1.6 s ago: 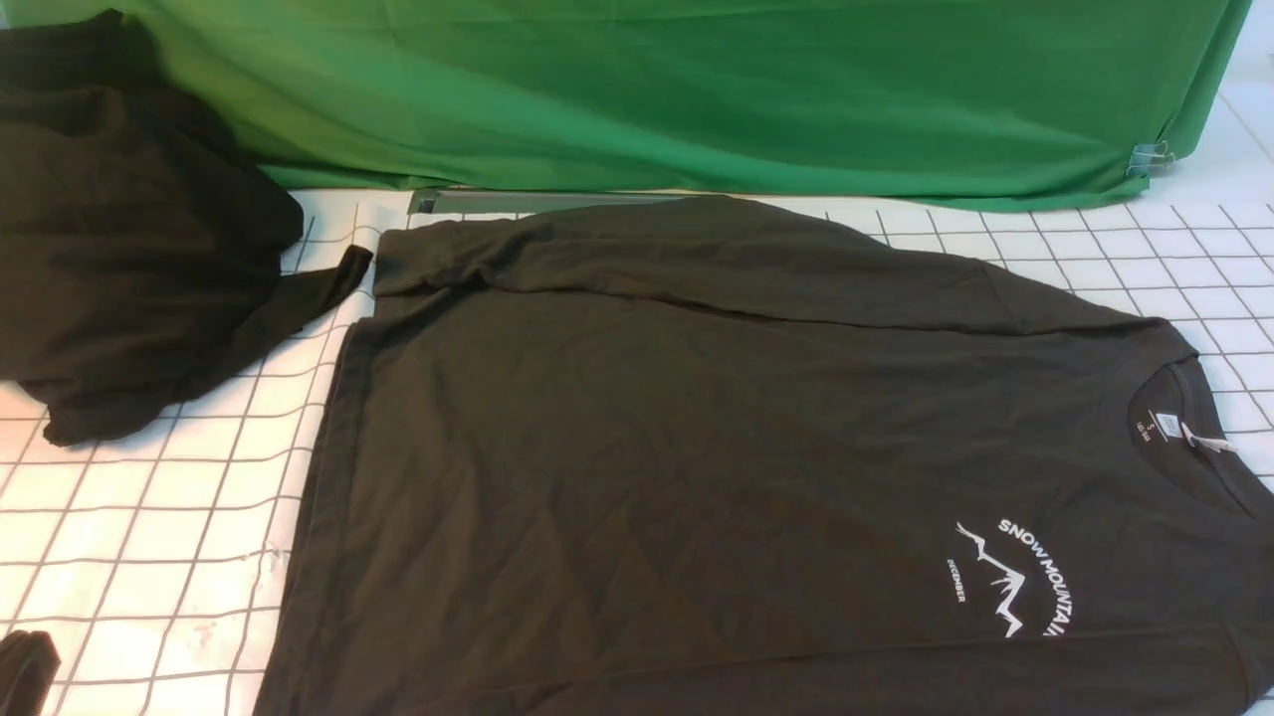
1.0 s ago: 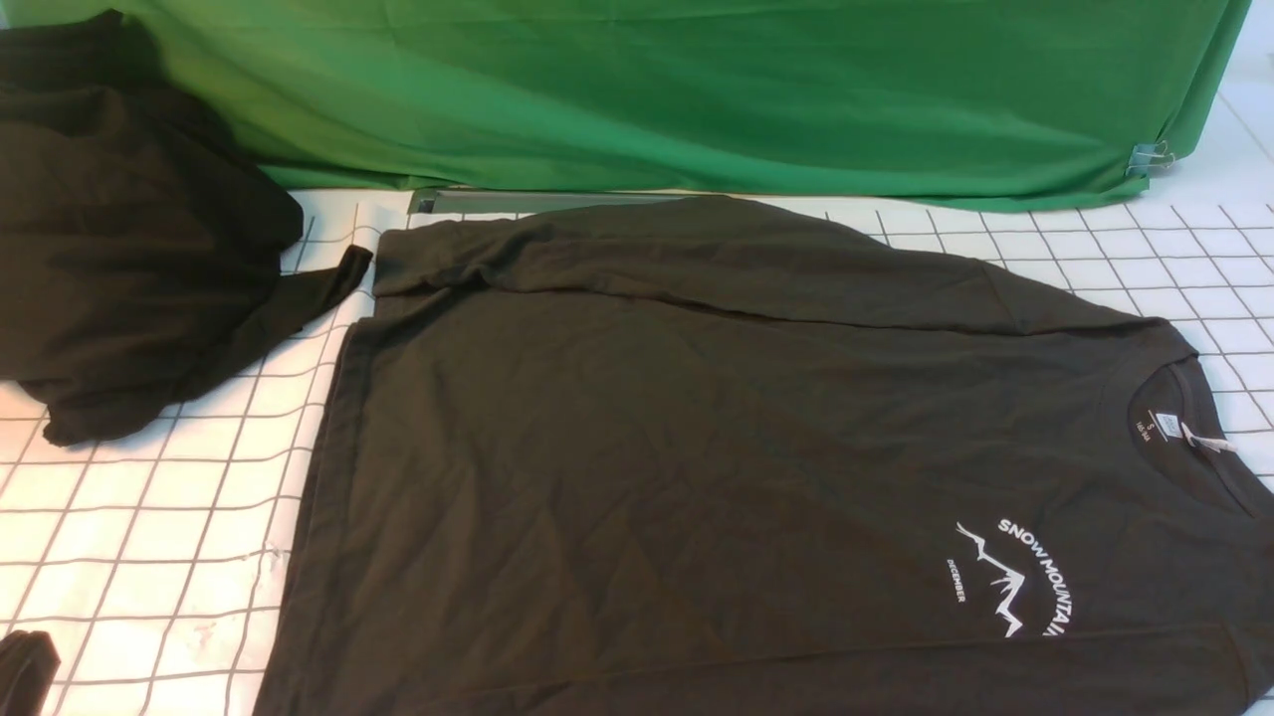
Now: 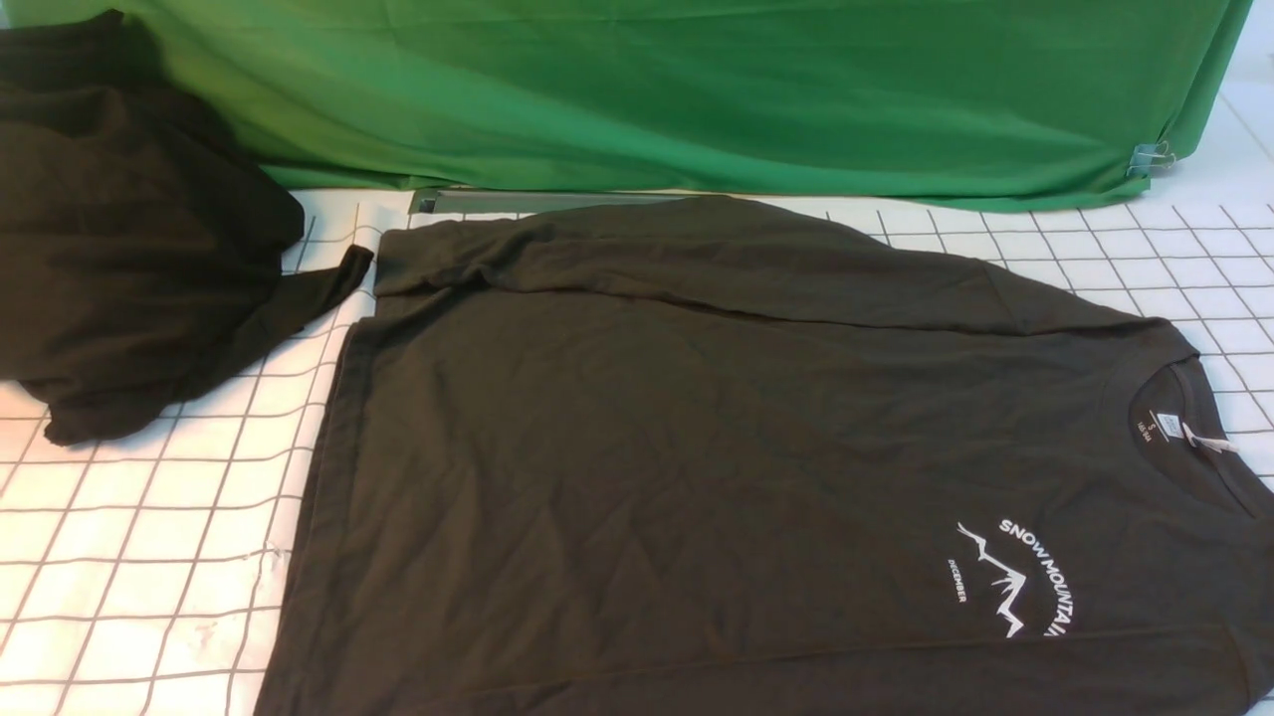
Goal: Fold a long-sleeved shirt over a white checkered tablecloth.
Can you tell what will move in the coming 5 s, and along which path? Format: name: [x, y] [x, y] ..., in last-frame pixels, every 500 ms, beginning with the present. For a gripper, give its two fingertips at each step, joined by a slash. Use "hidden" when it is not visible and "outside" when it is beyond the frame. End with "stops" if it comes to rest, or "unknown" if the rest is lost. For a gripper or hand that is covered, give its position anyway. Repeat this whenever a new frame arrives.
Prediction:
dark long-sleeved shirt: [746, 497] [746, 497] [746, 497] [746, 497] [742, 491] [736, 486] [731, 481] stops
robot's left gripper: outside [290, 709]/[290, 709] outside outside [390, 407]/[394, 408] [381, 297]/[384, 298] [328, 292]/[391, 303] [393, 250]/[446, 244] [369, 261]/[420, 258] [356, 247]/[407, 245] [381, 267]/[388, 267]
robot's right gripper: outside outside [1248, 583]/[1250, 583] [1247, 572]/[1249, 572] [1245, 566]/[1247, 566] [1240, 563]/[1242, 562] [1234, 571]/[1236, 570] [1233, 578]/[1236, 577] stops

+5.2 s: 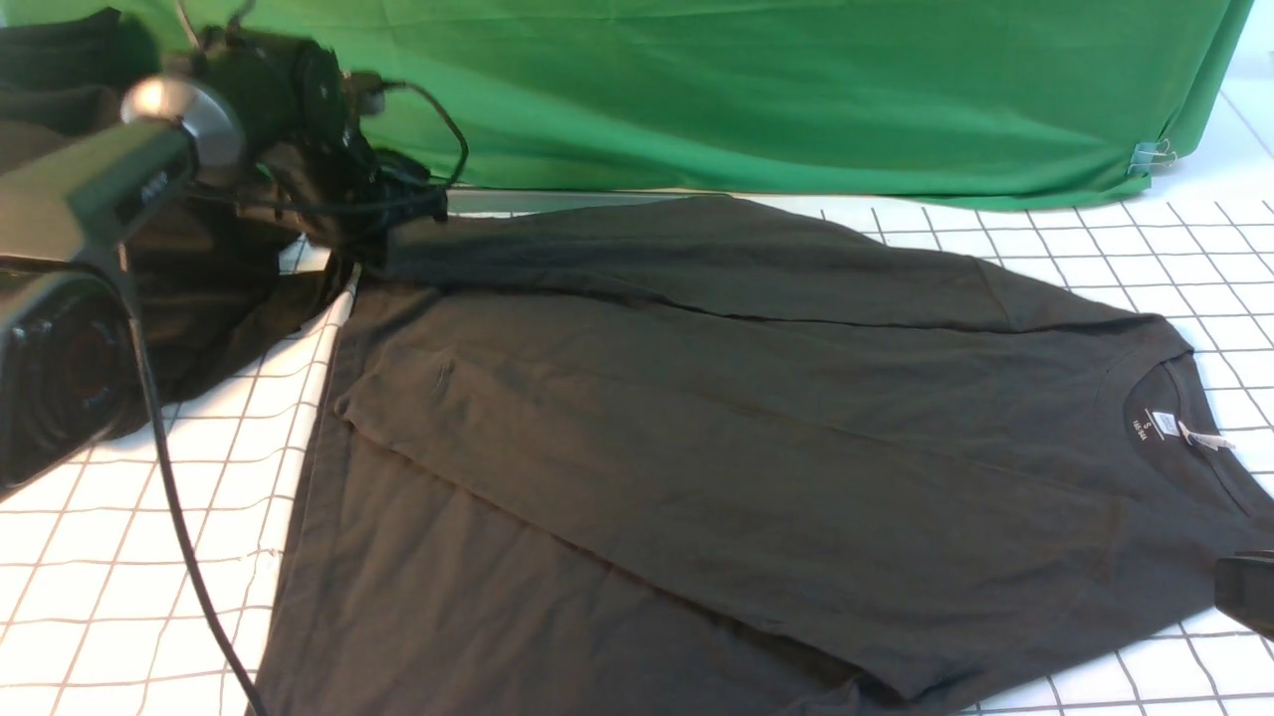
dark long-sleeved shirt: [727, 477] [725, 481] [722, 489] [721, 493] [721, 493] [721, 493] [721, 493] [717, 497] [711, 505] [714, 478] [709, 445]
robot's left gripper: [373, 248]/[378, 248] [358, 209]/[363, 209] [289, 314]/[296, 313] [292, 483]/[299, 483] [262, 505]/[349, 502] outside outside outside outside [96, 702]/[102, 702] [210, 312]/[214, 312]
robot's right gripper: [1230, 583]/[1238, 582] [1230, 583]/[1237, 582] [1214, 580]/[1221, 580] [1213, 582]/[1222, 580] [1213, 582]/[1223, 581] [1213, 586]/[1222, 585] [1152, 666]/[1159, 662] outside/[987, 667] [945, 708]/[952, 700] [1045, 670]/[1048, 667] [976, 365]/[978, 363]

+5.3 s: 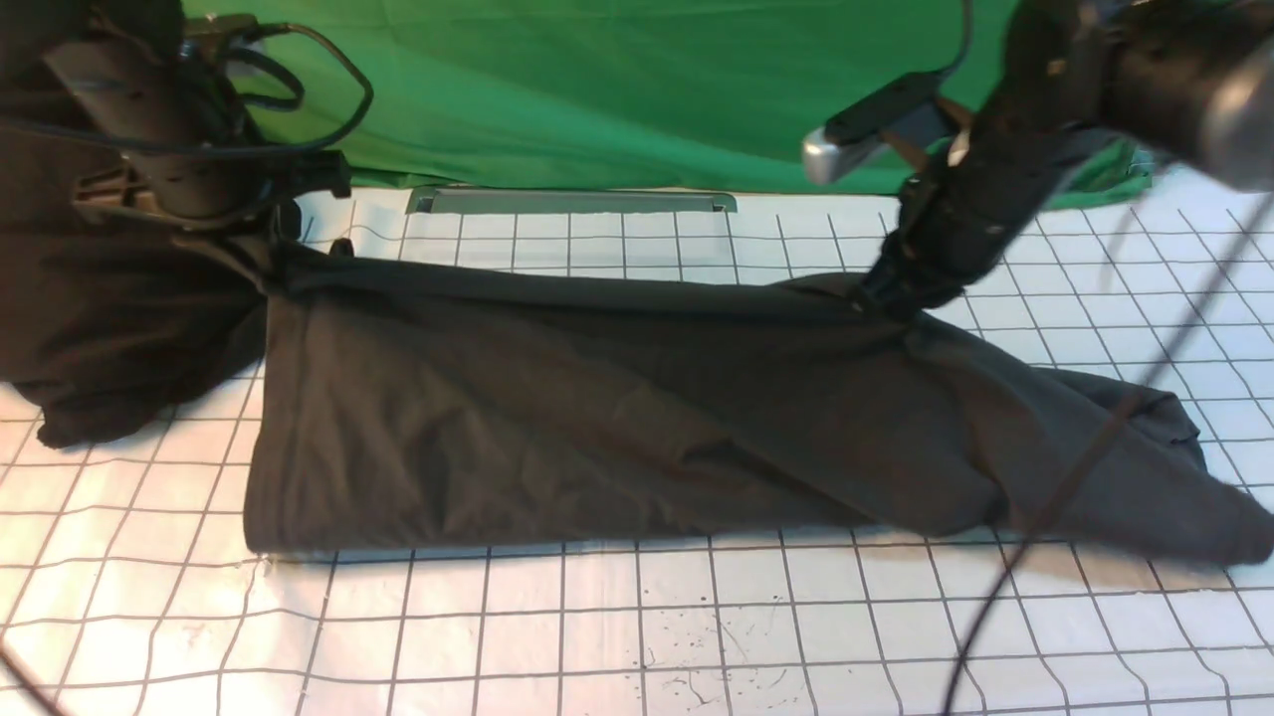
dark long-sleeved shirt: [697, 422] [697, 410] [697, 414] [697, 414] [698, 413] [701, 410] [705, 409] [709, 408] [717, 409] [728, 413] [745, 420]
robot's left gripper: [266, 265]/[270, 265] [274, 263]/[293, 261] [201, 211]/[248, 213] [435, 413]/[435, 413] [429, 455]/[429, 455] [426, 459]/[426, 459] [422, 470]/[422, 470] [433, 500]/[434, 500] [437, 534]/[437, 534] [436, 532]/[437, 532] [415, 479]/[416, 479]
robot's right gripper: [895, 308]/[898, 307] [837, 280]/[867, 260] [964, 167]/[965, 166] [1146, 340]/[1186, 333] [1108, 426]/[1164, 424] [1145, 346]/[1149, 345] [1169, 323]/[1211, 317] [1254, 357]/outside [1181, 435]/[1246, 451] outside outside

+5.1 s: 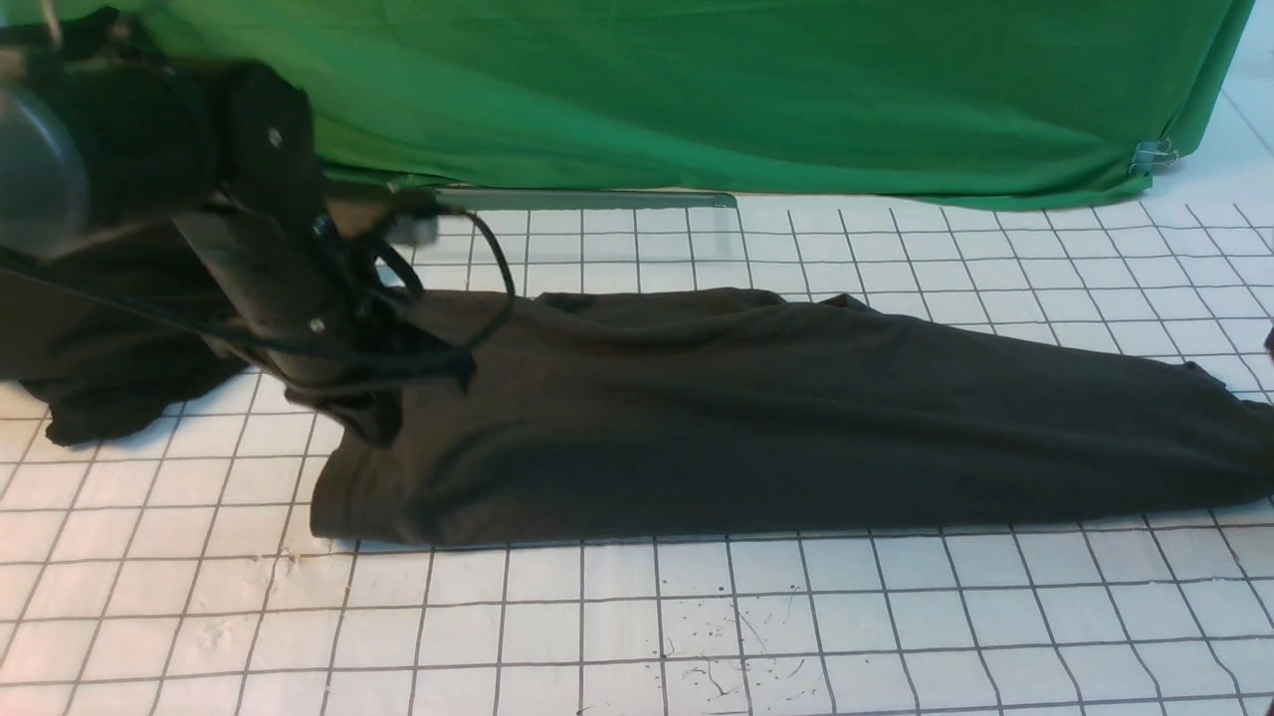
robot's left gripper: [387, 428]/[388, 428] [513, 224]/[513, 224] [648, 303]/[680, 322] [628, 306]/[649, 322] [618, 291]/[619, 293] [570, 245]/[605, 267] [547, 195]/[549, 196] [471, 529]/[471, 529] [461, 561]/[462, 561] [454, 493]/[454, 493] [417, 419]/[417, 419]
robot's right gripper: outside [1148, 293]/[1200, 287] [1075, 300]/[1122, 291] [1076, 301]/[1122, 292] [1076, 301]/[1122, 292] [1110, 299]/[1159, 287] [1169, 351]/[1233, 352] [1146, 390]/[1168, 390] [1174, 338]/[1179, 338] [1212, 349]/outside [1200, 396]/outside

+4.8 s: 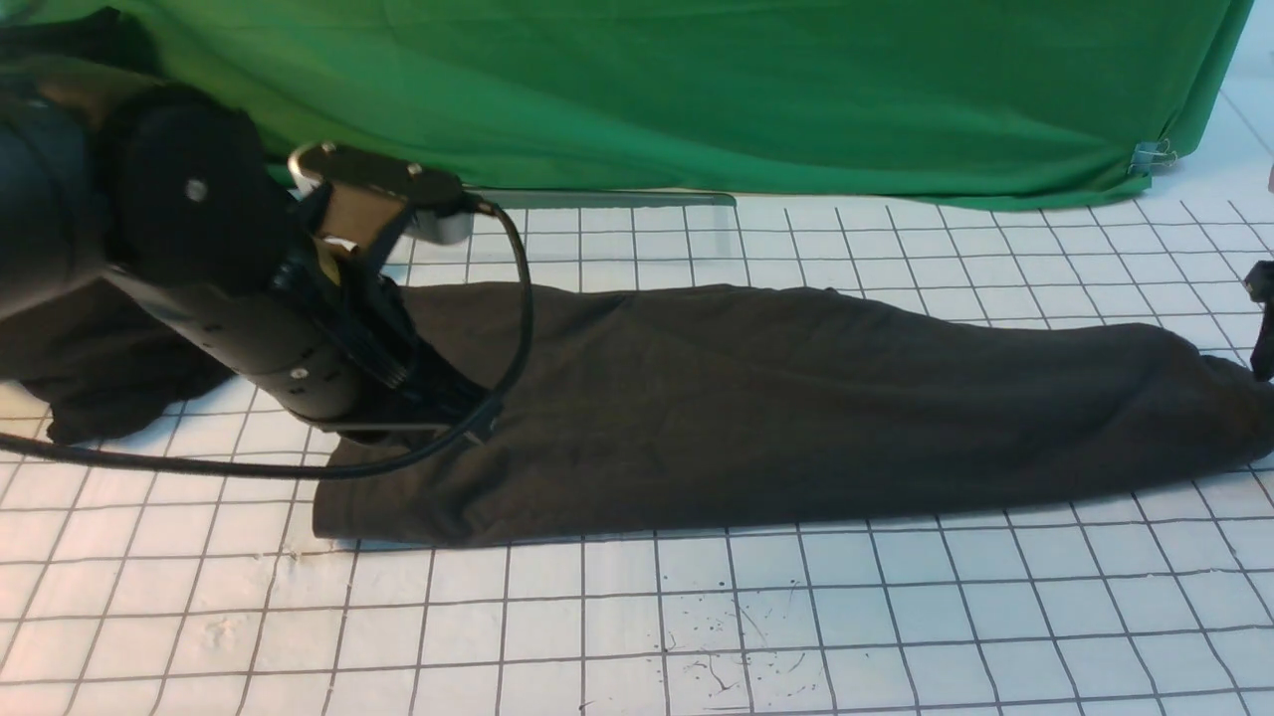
dark long-sleeved shirt: [748, 412] [789, 405] [829, 398] [870, 392] [802, 401] [735, 410] [681, 418] [688, 418] [724, 422] [740, 425] [741, 426]
robot's left gripper: [422, 429]/[422, 429] [416, 423]/[416, 424] [410, 435]/[411, 435] [414, 428]/[414, 428] [290, 405]/[290, 405] [299, 403]/[299, 403] [317, 394]/[317, 394] [525, 390]/[525, 390] [528, 469]/[528, 469] [536, 390]/[536, 390] [669, 504]/[669, 504]
robot's right gripper: [1257, 371]/outside [1171, 413]/[1252, 429] outside outside [755, 238]/[762, 237] [487, 369]/[497, 369] [544, 347]/[601, 330] [853, 352]/[854, 351] [897, 502]/[897, 502] [974, 400]/[974, 400] [976, 383]/[976, 383]

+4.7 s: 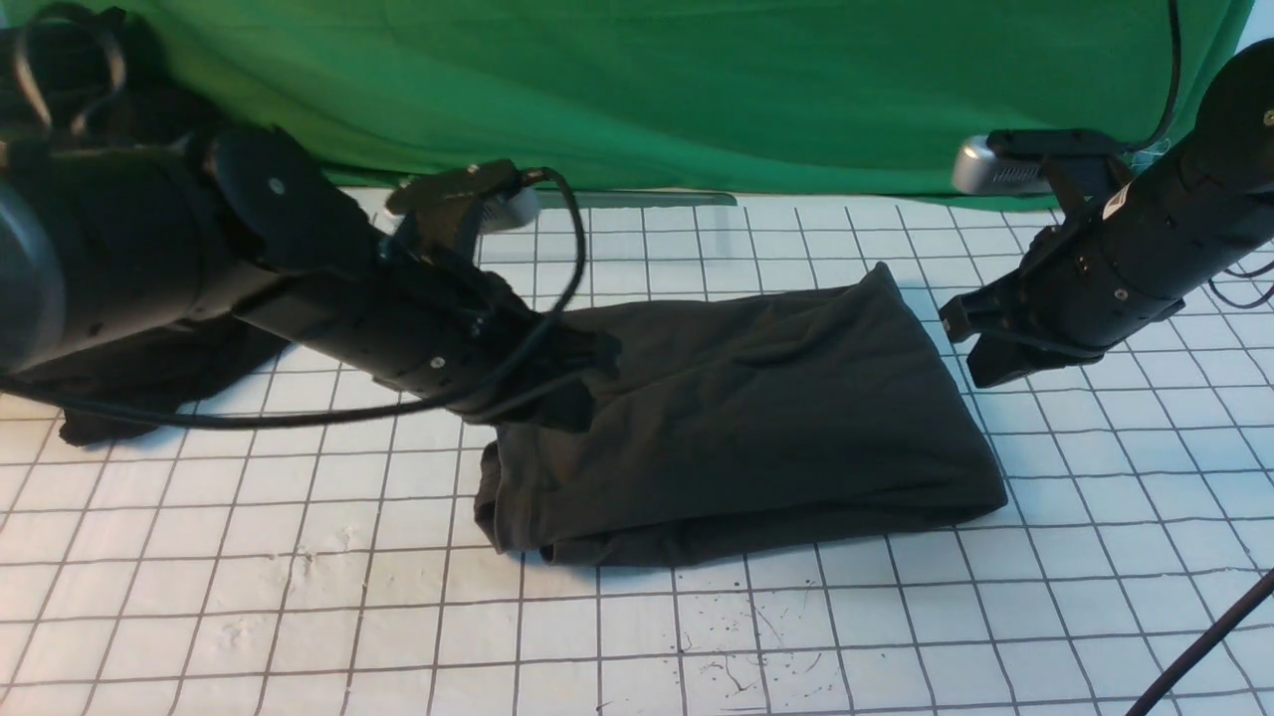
robot's left gripper: [583, 411]/[583, 411] [688, 543]/[688, 543] [585, 572]/[585, 572] [604, 494]/[605, 494] [577, 490]/[578, 490] [556, 500]/[557, 500] [527, 372]/[527, 372] [168, 196]/[169, 196] [95, 486]/[96, 486] [110, 499]/[110, 500] [105, 496]/[106, 496]
robot's right gripper: [977, 371]/[977, 371] [975, 383]/[976, 383] [974, 386]/[975, 386] [969, 360]/[969, 360] [880, 309]/[880, 309] [826, 300]/[826, 300] [1036, 48]/[1036, 48] outside outside outside outside

